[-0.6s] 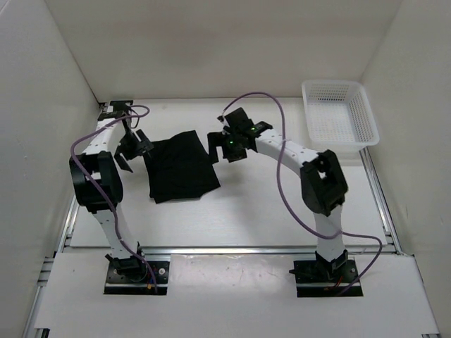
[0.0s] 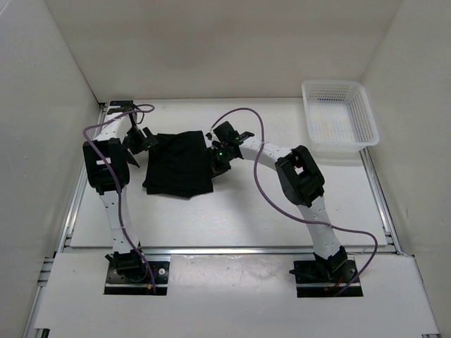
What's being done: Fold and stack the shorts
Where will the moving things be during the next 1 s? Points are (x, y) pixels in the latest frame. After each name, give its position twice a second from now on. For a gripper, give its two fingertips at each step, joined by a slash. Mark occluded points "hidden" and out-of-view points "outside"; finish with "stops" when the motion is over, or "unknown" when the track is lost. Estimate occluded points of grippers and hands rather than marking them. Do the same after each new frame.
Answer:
black folded shorts: (179, 164) (216, 175) (221, 177)
robot's left gripper: (140, 166)/(157, 156) (150, 165)/(169, 156) (139, 155)/(162, 146)
robot's right gripper: (208, 178)/(208, 178) (249, 184)/(254, 184) (279, 156)/(305, 159)

